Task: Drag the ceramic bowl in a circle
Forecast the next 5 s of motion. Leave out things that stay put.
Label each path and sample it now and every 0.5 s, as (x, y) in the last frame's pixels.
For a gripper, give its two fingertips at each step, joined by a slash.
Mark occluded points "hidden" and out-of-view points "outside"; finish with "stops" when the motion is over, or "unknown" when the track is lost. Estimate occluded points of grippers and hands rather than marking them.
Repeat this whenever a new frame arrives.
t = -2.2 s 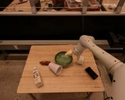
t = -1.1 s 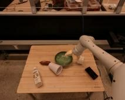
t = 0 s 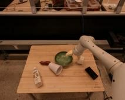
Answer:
green ceramic bowl: (64, 59) (64, 59) (64, 59) (61, 59) (63, 58) (71, 58) (72, 63) (68, 65) (65, 62) (66, 58) (70, 56)
white plastic cup: (56, 69) (56, 69) (56, 69) (55, 70) (54, 71) (54, 71) (54, 71) (53, 71) (50, 73) (47, 74) (47, 74)
beige sponge: (80, 60) (80, 60) (80, 60) (80, 60) (81, 60) (82, 61) (84, 65) (83, 68) stops
robot's right gripper: (77, 59)/(66, 56) (77, 60)/(67, 57) (74, 61)/(67, 58) (70, 60)/(67, 59) (72, 59)/(69, 58) (80, 60)/(77, 59) (82, 66)/(79, 65) (79, 67)/(76, 66) (75, 62)/(72, 62) (75, 57)/(72, 56) (80, 57)/(77, 56)

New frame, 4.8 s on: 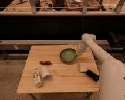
green ceramic bowl: (68, 55) (73, 56) (70, 58) (67, 59) (65, 60) (64, 57) (69, 54) (73, 56) (68, 59) (62, 61) (60, 58)
white plastic cup: (46, 75) (48, 74) (51, 72) (53, 71) (55, 69) (54, 70) (53, 71) (53, 71) (53, 71) (53, 71) (48, 73)
robot's right gripper: (78, 56)/(75, 55) (83, 57)/(80, 56) (84, 61)/(81, 60) (80, 62)/(77, 62) (74, 60)/(71, 59) (73, 57)/(70, 56) (78, 55)/(76, 54) (84, 58)/(81, 57) (80, 59)/(77, 59) (72, 61)/(69, 60) (69, 57)/(66, 56)

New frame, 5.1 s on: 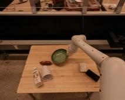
green ceramic bowl: (60, 57) (66, 55) (70, 57) (69, 61) (64, 63) (61, 61) (62, 57) (67, 56) (70, 59) (68, 61) (65, 60)
white plastic cup: (47, 74) (45, 74) (48, 73) (51, 72) (52, 71) (49, 72) (47, 73) (49, 72) (52, 71) (51, 71) (48, 72)
robot's right gripper: (69, 56)/(66, 55) (75, 56)/(72, 55) (82, 57)/(79, 56) (80, 62)/(77, 61) (73, 62)/(70, 62) (70, 60)/(67, 60) (72, 57)/(69, 56) (77, 57)/(74, 56) (81, 59)/(78, 58) (79, 63)/(75, 63) (72, 63)/(69, 63)

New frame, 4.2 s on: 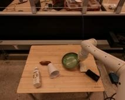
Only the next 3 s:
green ceramic bowl: (71, 61) (67, 60) (63, 60) (61, 59) (66, 57) (70, 59) (72, 60)
white plastic cup: (53, 71) (50, 72) (46, 72) (44, 73) (45, 73) (50, 72) (52, 71)
robot's right gripper: (81, 61)/(77, 60) (76, 64)/(73, 63) (70, 62)/(67, 61) (71, 58)/(68, 57) (76, 57)/(73, 56) (81, 59)/(78, 58) (80, 62)/(77, 61)

